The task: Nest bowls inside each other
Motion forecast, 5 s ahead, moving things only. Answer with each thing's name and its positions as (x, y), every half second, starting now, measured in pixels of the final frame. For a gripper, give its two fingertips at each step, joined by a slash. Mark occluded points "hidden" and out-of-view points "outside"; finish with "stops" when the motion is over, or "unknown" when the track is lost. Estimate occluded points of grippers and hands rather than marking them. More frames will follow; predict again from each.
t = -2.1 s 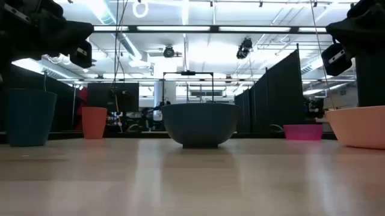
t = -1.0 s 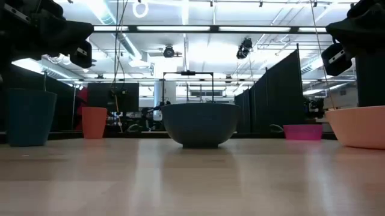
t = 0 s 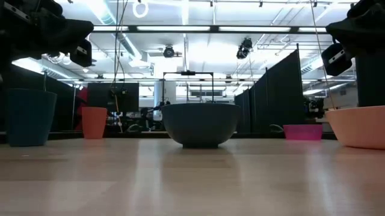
robot's left gripper: (92, 27)/(92, 27) (92, 27)/(92, 27) (92, 27)/(92, 27) (93, 28)/(93, 27) (97, 31)/(97, 31) (100, 34)/(100, 33) (102, 36)/(102, 35) (102, 39)/(102, 39) stops
robot's right gripper: (330, 27)/(330, 27) (330, 27)/(330, 27) (330, 27)/(330, 27) (327, 30)/(327, 30) (317, 43)/(317, 43) (315, 31)/(315, 31) (321, 34)/(321, 34) (331, 52)/(329, 56) (347, 71)/(343, 85) (348, 91)/(349, 101) (347, 103)/(350, 112)

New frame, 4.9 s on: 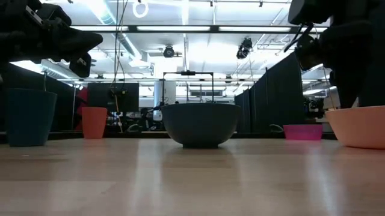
orange bowl: (379, 127) (379, 127) (368, 126) (342, 120) (315, 106) (297, 110) (280, 114) (265, 118) (260, 120) (254, 120) (253, 123)
dark grey bowl: (200, 125) (200, 125) (200, 125) (200, 125) (200, 125) (193, 125) (185, 125) (178, 125) (172, 125) (168, 125) (167, 125)
robot's right gripper: (346, 102)/(349, 111) (350, 118)/(352, 123) (348, 126)/(349, 127) (327, 110)/(327, 110) (299, 82)/(299, 82) (283, 82)/(283, 82) (270, 96)/(270, 96) (246, 114)/(246, 114) (245, 119)/(245, 119) (236, 116)/(236, 117) (236, 112)/(241, 123)

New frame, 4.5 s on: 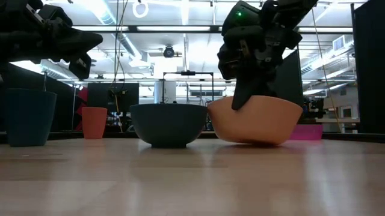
dark grey bowl: (168, 125) (167, 125) (166, 125) (166, 125) (166, 125) (166, 125) (166, 125) (166, 125) (164, 124) (159, 123) (169, 109)
robot's left gripper: (102, 40)/(102, 40) (102, 40)/(102, 40) (102, 35)/(102, 35) (102, 28)/(102, 28) (113, 49)/(113, 49) (128, 65)/(127, 65) (137, 85)/(126, 82) (146, 93)/(120, 95) (146, 111)/(123, 115) (140, 121)/(137, 122) (153, 108)/(153, 108)
robot's right gripper: (236, 116)/(236, 117) (236, 112)/(241, 123) (221, 86)/(228, 104) (216, 47)/(220, 61) (227, 9)/(232, 22) outside/(239, 9) outside/(244, 8) outside/(245, 9) stops

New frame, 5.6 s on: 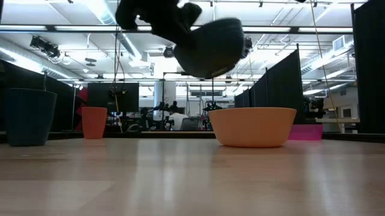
dark grey bowl: (209, 49) (239, 73) (249, 92) (251, 115) (250, 122) (247, 123) stops
robot's left gripper: (195, 49)/(195, 49) (223, 66)/(223, 66) (232, 89)/(232, 89) (237, 107)/(237, 107) (238, 113)/(237, 113) (251, 93)/(246, 93) (262, 37)/(259, 28) (243, 27)/(236, 5) outside outside outside

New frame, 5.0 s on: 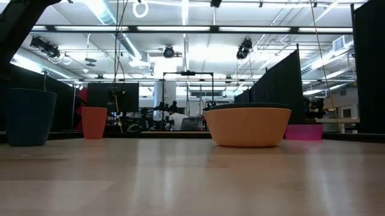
robot's left gripper: outside outside outside (204, 7)/(205, 4) (141, 19)/(141, 14) (51, 30)/(44, 19) outside outside outside outside outside

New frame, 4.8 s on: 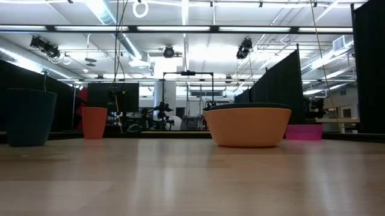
orange bowl: (247, 127) (247, 127) (247, 127) (247, 127) (247, 127) (247, 127) (247, 127) (247, 127) (240, 127) (223, 127) (201, 127)
dark grey bowl: (247, 123) (247, 123) (247, 123) (247, 123) (247, 123) (247, 123) (247, 123) (247, 123) (238, 121) (222, 119) (202, 119)
beige bowl: hidden hidden (119, 0) (194, 5) (233, 39) (231, 59) (238, 71) (242, 86) (236, 97) (221, 102) (202, 103)
robot's left gripper: outside outside (134, 1)/(134, 1) (198, 18)/(198, 18) (223, 53)/(223, 53) (219, 78)/(219, 78) (227, 84)/(227, 84) (231, 95)/(231, 95) (220, 111)/(220, 111) (202, 118)/(202, 118) (189, 120)/(189, 120)

